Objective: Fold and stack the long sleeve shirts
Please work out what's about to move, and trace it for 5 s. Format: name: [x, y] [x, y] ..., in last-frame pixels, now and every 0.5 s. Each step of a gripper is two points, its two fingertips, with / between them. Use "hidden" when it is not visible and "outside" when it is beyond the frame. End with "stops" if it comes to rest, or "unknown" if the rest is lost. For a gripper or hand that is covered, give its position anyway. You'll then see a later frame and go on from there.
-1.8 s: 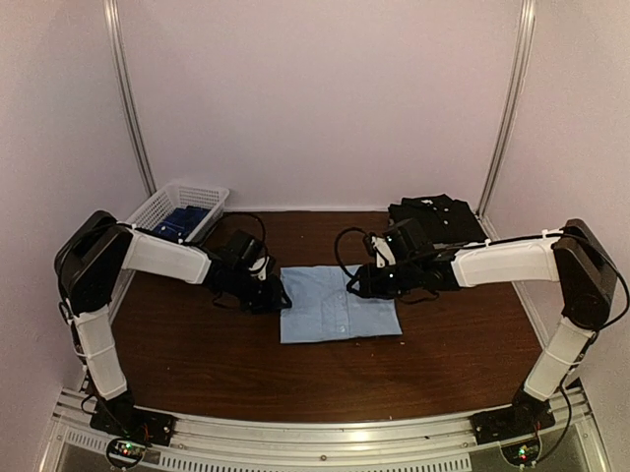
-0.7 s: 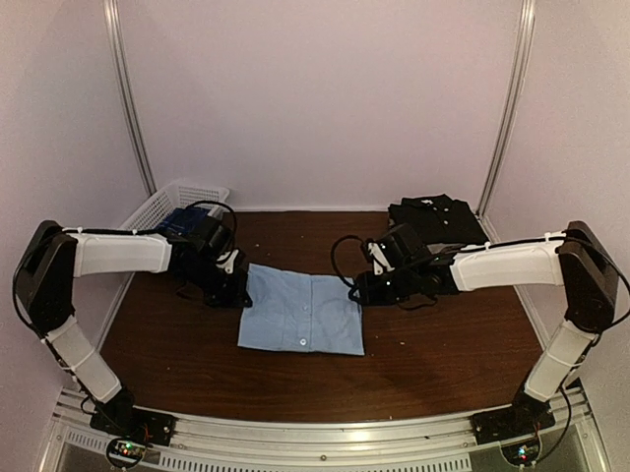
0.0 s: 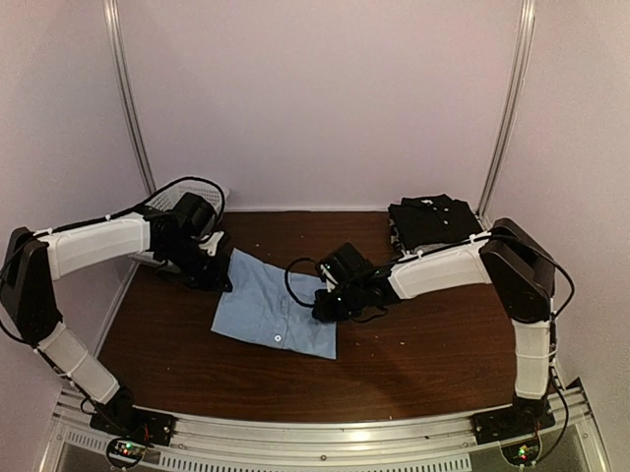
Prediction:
light blue shirt: [276, 307] [252, 288] [256, 283] [267, 279] [303, 283] [325, 288] [325, 288] [326, 288] [328, 288] [328, 303] [331, 315]
robot's left gripper: [229, 289]/[230, 289] [241, 251]/[241, 251] [272, 246]/[272, 246] [287, 247]/[288, 247] [344, 251]/[350, 249] [329, 244]/[349, 237] [262, 291]/[282, 284] [268, 298]/[288, 291] [284, 286]/[287, 285] [267, 269]/[273, 267] [258, 279]/[278, 277]
robot's right gripper: [313, 315]/[318, 315] [274, 311]/[278, 311] [247, 305]/[253, 306] [283, 295]/[290, 297] [368, 247]/[380, 254] [372, 266]/[393, 270] [360, 274]/[380, 274] [356, 277]/[375, 276] [355, 280]/[360, 280] [344, 283]/[344, 283] [374, 303]/[385, 303]

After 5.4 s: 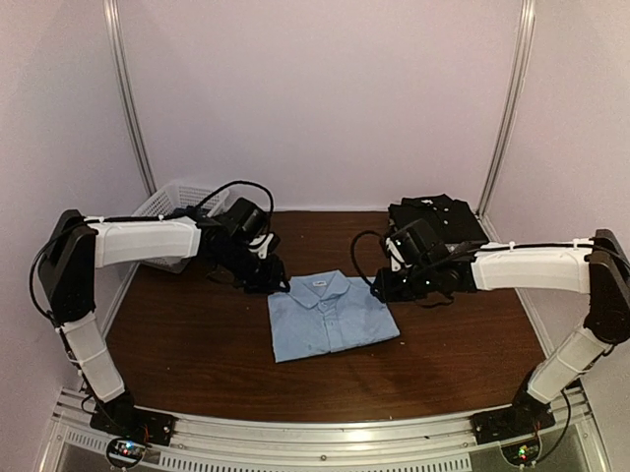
robot's left gripper: [274, 291]/[289, 290] [278, 295]/[292, 293] [255, 299]/[271, 296] [260, 304]/[276, 299] [263, 306]/[277, 302] [277, 299]/[277, 299] [288, 285]/[288, 285] [289, 292]/[289, 292] [278, 290]/[289, 288] [270, 306]/[285, 303] [283, 320]/[292, 319]
robot's right gripper: [371, 291]/[380, 291] [387, 342]/[392, 341] [383, 297]/[397, 298] [374, 281]/[387, 282] [369, 284]/[381, 284] [372, 283]/[374, 283] [377, 270]/[377, 270] [388, 282]/[388, 282] [390, 293]/[390, 293] [389, 291]/[399, 291] [392, 271]/[403, 272]

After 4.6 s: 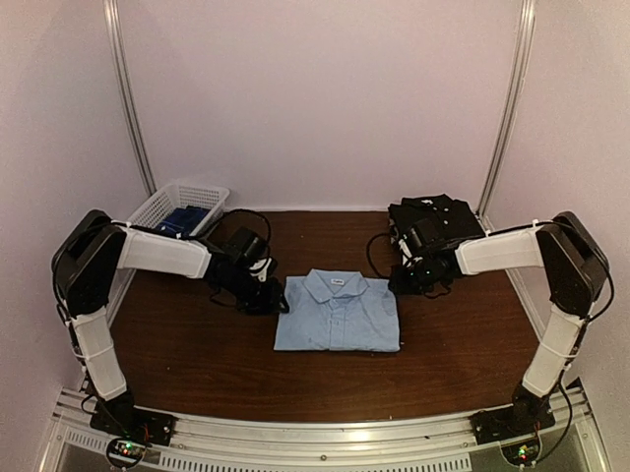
light blue shirt: [338, 314] [338, 314] [314, 314] [258, 311] [244, 309] stops
stack of folded dark shirts: [436, 227] [436, 227] [436, 227] [436, 227] [436, 227] [436, 227] [436, 227] [436, 227] [437, 228] [429, 240] [397, 269]
robot's left gripper: [274, 312]/[288, 310] [287, 321]/[291, 320] [266, 319]/[266, 319] [200, 315]/[201, 315] [179, 303]/[206, 302] [183, 274]/[217, 270] [196, 273]/[229, 268] [197, 277]/[229, 272] [197, 277]/[229, 273] [199, 277]/[231, 272] [199, 288]/[231, 283]
robot's right gripper: [390, 286]/[400, 286] [391, 270]/[403, 271] [392, 276]/[404, 276] [394, 278]/[405, 278] [395, 276]/[409, 276] [397, 261]/[418, 260] [395, 260]/[411, 259] [400, 255]/[413, 253] [410, 253]/[410, 253] [418, 267]/[418, 267] [354, 308]/[354, 308]

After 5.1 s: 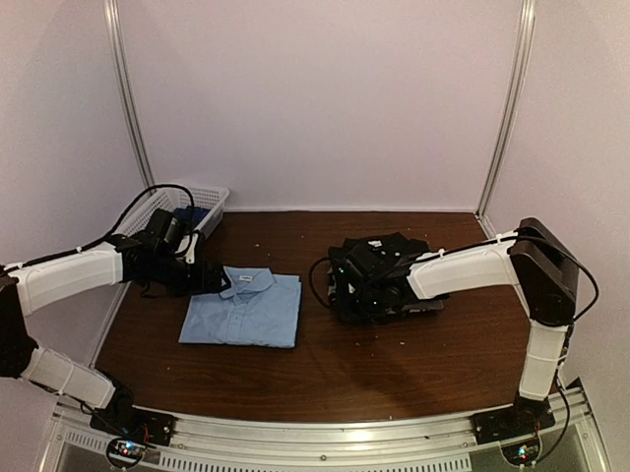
light blue shirt: [242, 309] [242, 309] [242, 309] [242, 309] [242, 309] [242, 309] [242, 309] [242, 309] [243, 310] [242, 303] [241, 281]
stack of folded dark shirts: [385, 276] [384, 276] [382, 277] [378, 278] [374, 280] stops
robot's left gripper: [198, 290]/[230, 285] [196, 294]/[228, 288] [196, 295]/[228, 289] [194, 294]/[227, 288] [178, 292]/[212, 284] [177, 301]/[209, 293] [185, 306]/[213, 299] [190, 307]/[214, 301] [203, 307]/[204, 307] [202, 290]/[202, 290] [205, 267]/[206, 266]
robot's right gripper: [346, 312]/[346, 312] [339, 307]/[339, 307] [326, 306]/[326, 306] [300, 310]/[318, 310] [281, 311]/[300, 311] [283, 312]/[301, 311] [283, 309]/[301, 308] [284, 309]/[302, 307] [289, 308]/[289, 308] [284, 298]/[284, 298] [280, 266]/[280, 266]

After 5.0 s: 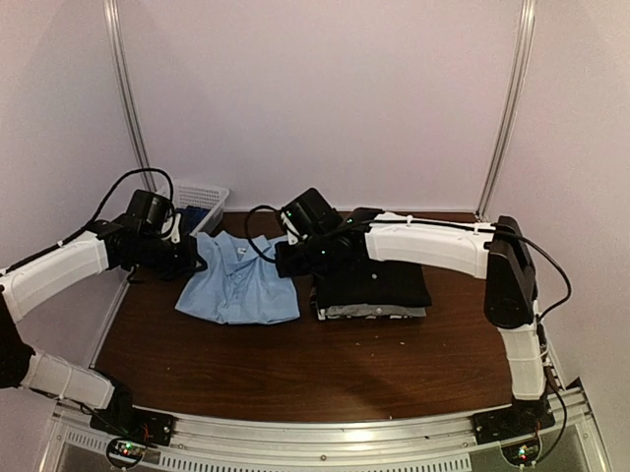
light blue shirt: [241, 281] [316, 248] [362, 251] [375, 259] [376, 264] [374, 266] [374, 266] [374, 266] [374, 266] [376, 269] [403, 272]
stack of folded dark shirts: [372, 280] [372, 280] [372, 280] [372, 280] [372, 280] [372, 280] [372, 280] [372, 280] [372, 280] [374, 281] [398, 284]
robot's left gripper: [205, 267]/[206, 266] [271, 236]/[272, 235] [327, 239]/[328, 239] [332, 244]/[333, 244] [307, 271]/[318, 267] [296, 272]/[310, 269] [264, 250]/[298, 243] [226, 243]/[262, 235] [214, 249]/[251, 241] stops
robot's right gripper: [280, 266]/[280, 266] [347, 226]/[347, 226] [407, 233]/[408, 233] [417, 238]/[417, 238] [424, 257]/[436, 258] [425, 251]/[447, 253] [374, 241]/[410, 240] [293, 248]/[329, 243] [259, 263]/[292, 257] [279, 282]/[311, 279] [304, 275]/[335, 277]

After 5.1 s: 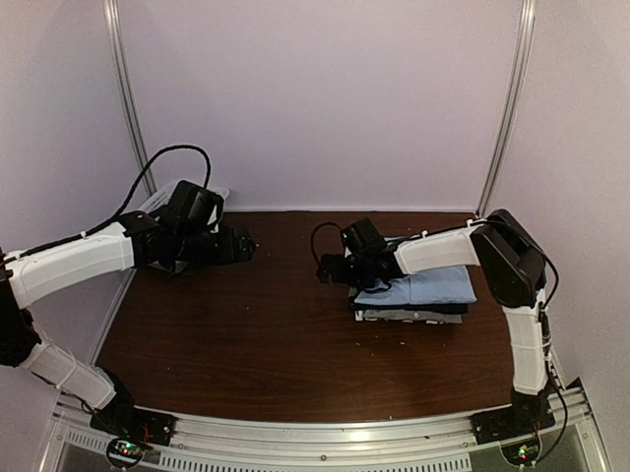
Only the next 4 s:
light blue shirt: [413, 272] [470, 290] [492, 298] stops
stack of folded dark shirts: [408, 285] [463, 303] [484, 312] stops
robot's left gripper: [217, 255]/[254, 247] [221, 257]/[257, 250] [226, 260]/[262, 253] [231, 263]/[266, 256] [236, 260]/[271, 253] [249, 244]/[283, 239] [235, 221]/[268, 215] [231, 225]/[264, 220] [230, 225]/[263, 219]
robot's right gripper: [321, 273]/[352, 277] [380, 269]/[410, 281] [406, 287]/[435, 300] [409, 298]/[438, 311] [395, 271]/[424, 284] [376, 225]/[406, 236] [408, 182]/[435, 194] [419, 180]/[449, 192] [419, 181]/[449, 192]

